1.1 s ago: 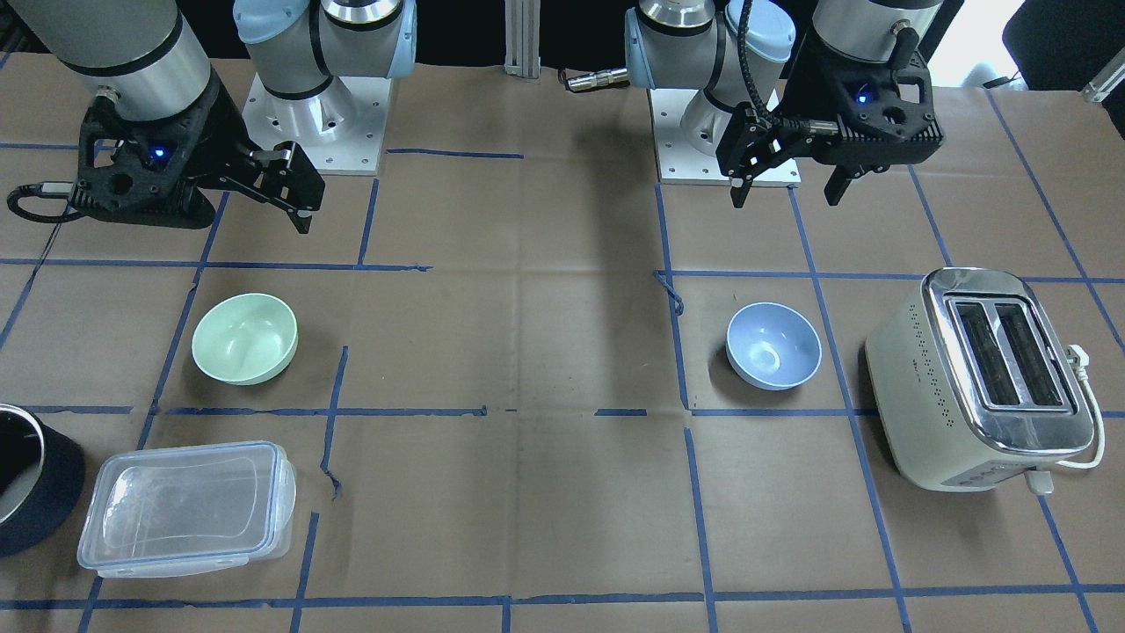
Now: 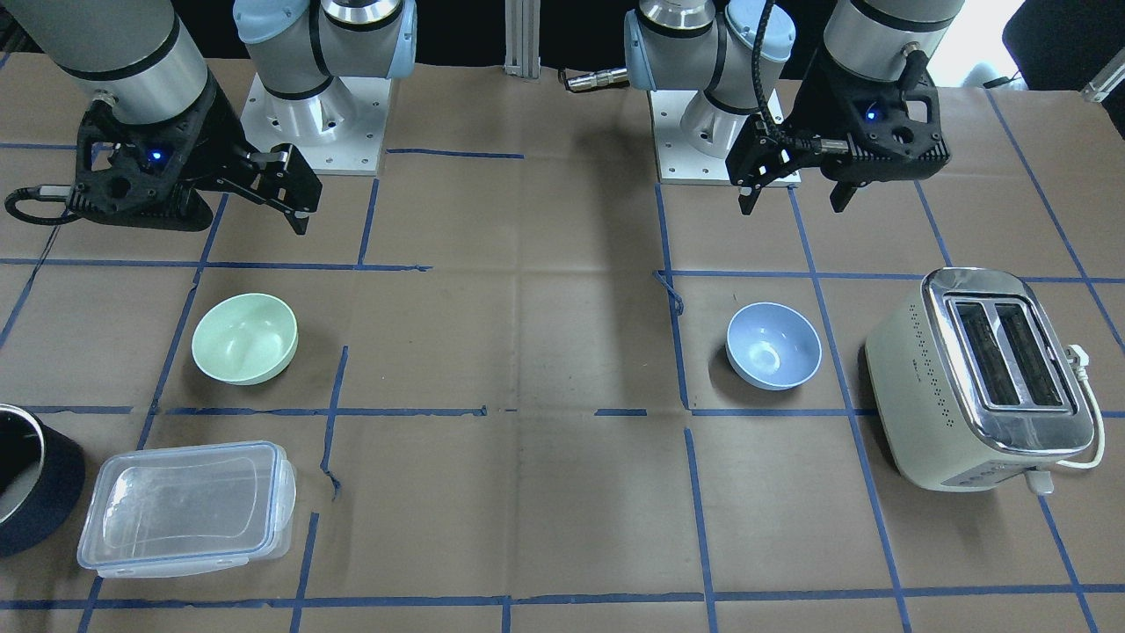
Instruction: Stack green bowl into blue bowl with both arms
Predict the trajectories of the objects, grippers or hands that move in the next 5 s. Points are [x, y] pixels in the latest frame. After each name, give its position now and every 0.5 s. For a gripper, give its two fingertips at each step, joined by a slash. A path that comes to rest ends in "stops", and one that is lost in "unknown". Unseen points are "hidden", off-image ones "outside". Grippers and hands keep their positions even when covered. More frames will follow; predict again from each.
green bowl: [244, 338] [244, 338] [244, 338] [244, 338] [244, 338] [244, 338] [242, 335] [222, 321] [199, 298] [187, 265] [189, 253]
blue bowl: [773, 345] [773, 345] [773, 345] [773, 345] [773, 345] [773, 345] [717, 361] [621, 379] [542, 390] [525, 388] [517, 387]
robot's left gripper: [829, 208]/[746, 210] [813, 260]/[741, 262] [781, 320]/[720, 322] [761, 353]/[704, 355] [745, 353]/[715, 355] [730, 349]/[727, 349] [679, 355]/[676, 355] [545, 376]/[542, 375] [497, 374]/[494, 373] [483, 368]/[479, 366] [505, 376]/[456, 358]
robot's right gripper: [301, 228]/[210, 221] [247, 226]/[157, 225] [176, 224]/[94, 228] [183, 270]/[109, 272] [214, 321]/[150, 319] [229, 329]/[172, 326] [215, 333]/[187, 332] [175, 333]/[173, 333] [144, 286]/[141, 286] [129, 250]/[125, 250] [133, 246]/[130, 246]

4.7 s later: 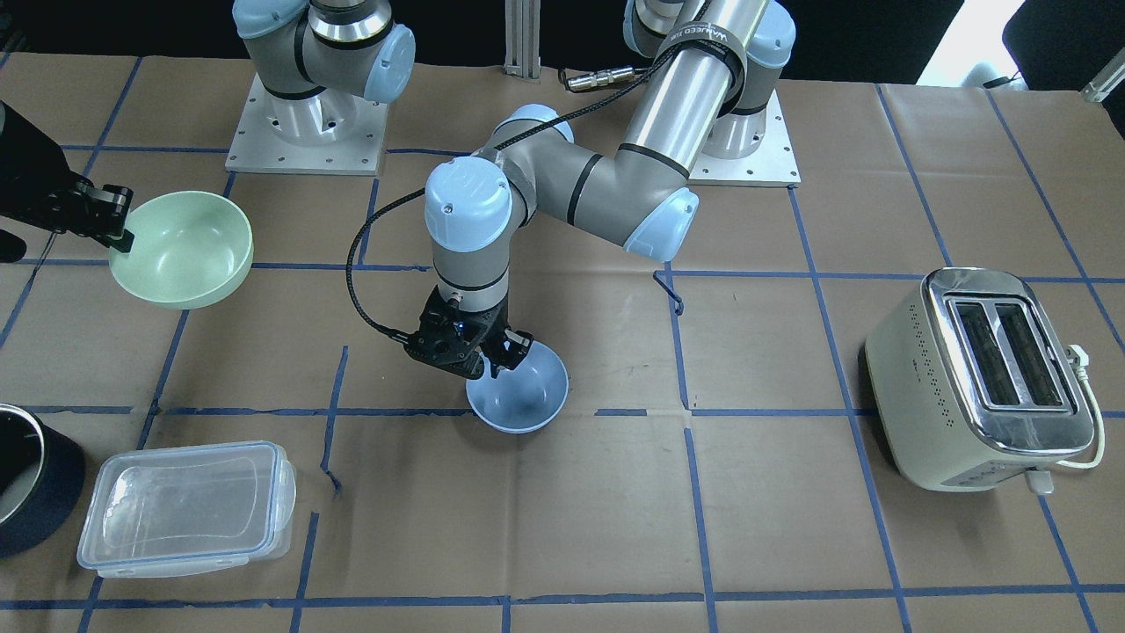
green bowl: [181, 250] [196, 256] [272, 276] [389, 305] [492, 333] [504, 351] [515, 369] [515, 377] stops
robot's left gripper: [491, 371]/[467, 363] [529, 374]/[463, 353] [646, 290]/[569, 274] [768, 236]/[687, 222] [782, 237]/[700, 224] stops
robot's right gripper: [129, 246]/[125, 246] [141, 251]/[138, 251] [190, 266]/[186, 266] [316, 302]/[312, 302] [446, 323]/[443, 323] [467, 349]/[465, 349] [469, 357]/[466, 356] [474, 361]/[463, 359] [489, 362]/[436, 352] [435, 299]/[359, 289] [337, 222]/[253, 213]

